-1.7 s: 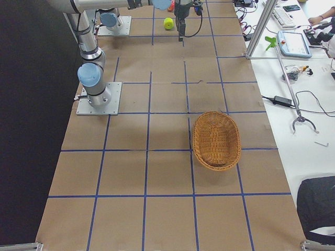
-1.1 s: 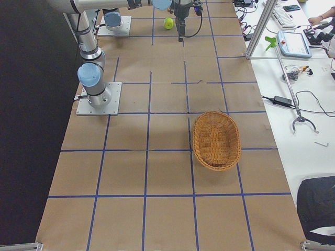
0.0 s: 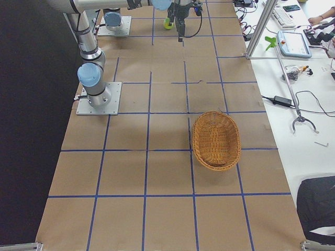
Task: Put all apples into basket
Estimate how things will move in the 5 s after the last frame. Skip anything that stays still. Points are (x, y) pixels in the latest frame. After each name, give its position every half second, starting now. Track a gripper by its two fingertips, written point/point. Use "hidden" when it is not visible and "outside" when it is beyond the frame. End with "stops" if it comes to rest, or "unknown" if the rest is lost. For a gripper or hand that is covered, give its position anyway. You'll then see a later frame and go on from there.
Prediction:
green apple: (169, 24) (169, 24) (174, 33) (180, 43) (186, 52) (186, 53) (186, 53) (186, 53) (186, 53) (187, 53) (189, 53)
robot's left gripper: (169, 20)/(170, 26) (169, 21)/(170, 26) (180, 17)/(180, 22) (190, 31)/(189, 36) (187, 49)/(186, 54) (187, 48)/(185, 55) (192, 24)/(191, 31) outside outside outside/(170, 5) (173, 4)/(170, 9)
robot's right gripper: (179, 32)/(180, 42) (179, 32)/(180, 42) (179, 32)/(180, 42) (179, 33)/(180, 42) (179, 33)/(180, 42) (179, 33)/(180, 42) (179, 33)/(181, 43) (186, 39)/(187, 49) (188, 41)/(186, 50) (189, 47)/(185, 55) (187, 50)/(184, 58)

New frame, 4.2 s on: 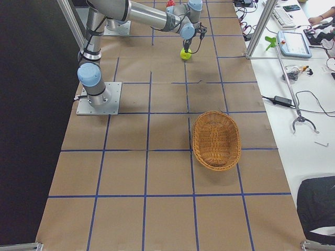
green apple: (186, 53) (188, 53) (190, 53) (192, 58) (197, 85) (202, 111) (209, 132) (217, 150) (219, 152) stops
red apple: (170, 6) (170, 6) (170, 6) (170, 7) (174, 17) (178, 27) (182, 37) (186, 47) (187, 50) stops
robot's left gripper: outside/(170, 1) (173, 2)/(170, 7) (172, 4)/(170, 10) (172, 4)/(169, 8) (176, 4)/(173, 9) (179, 21)/(178, 25) (185, 40)/(184, 44) (188, 46)/(187, 52) (189, 43)/(188, 51) (194, 27)/(195, 33) (197, 1)/(196, 6)
robot's right gripper: (189, 44)/(186, 52) (188, 49)/(184, 57) (187, 51)/(184, 57) (193, 53)/(191, 60) (196, 73)/(197, 82) (198, 105)/(202, 114) (212, 137)/(218, 147) (215, 150)/(222, 161) (211, 140)/(219, 154) (207, 110)/(214, 124) (197, 78)/(199, 90)

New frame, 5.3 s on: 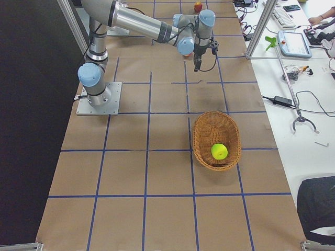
red apple: (187, 51) (187, 51) (189, 53) (194, 60) (199, 66) (205, 80) (212, 114) (215, 127) (216, 134) stops
red-yellow apple: (198, 7) (198, 7) (198, 7) (199, 7) (199, 6) (198, 10) (196, 26) (191, 41) (186, 53) stops
robot's left gripper: outside/(195, 1) outside/(197, 4) (199, 2)/(198, 6) (199, 4)/(198, 8) (199, 7)/(198, 10) (200, 5)/(200, 9) (196, 22)/(199, 27) (190, 45)/(192, 50) (185, 50)/(186, 56) (188, 43)/(190, 50) (197, 11)/(198, 18)
robot's right gripper: (195, 60)/(195, 70) (193, 46)/(190, 54) (188, 43)/(186, 51) (186, 46)/(184, 52) (194, 49)/(194, 55) (202, 76)/(204, 84) (208, 111)/(213, 120) (210, 127)/(216, 136) (207, 121)/(215, 134) (204, 95)/(209, 108) (198, 64)/(199, 75)

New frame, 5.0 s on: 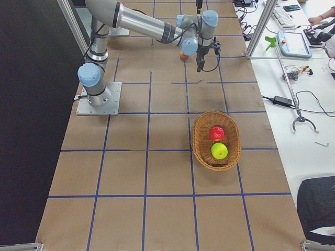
red-yellow apple: (184, 54) (184, 54) (184, 54) (187, 56) (194, 60) (202, 73) (214, 110) (214, 114) (214, 119) stops
robot's left gripper: (197, 9)/(198, 15) outside outside outside outside outside stops
robot's right gripper: (198, 62)/(198, 72) (192, 47)/(190, 55) (188, 47)/(185, 55) (185, 51)/(184, 57) (194, 54)/(194, 60) (204, 83)/(208, 90) (213, 110)/(218, 118) (211, 115)/(217, 125) (206, 94)/(212, 107) (190, 53)/(192, 64) (183, 33)/(181, 43)

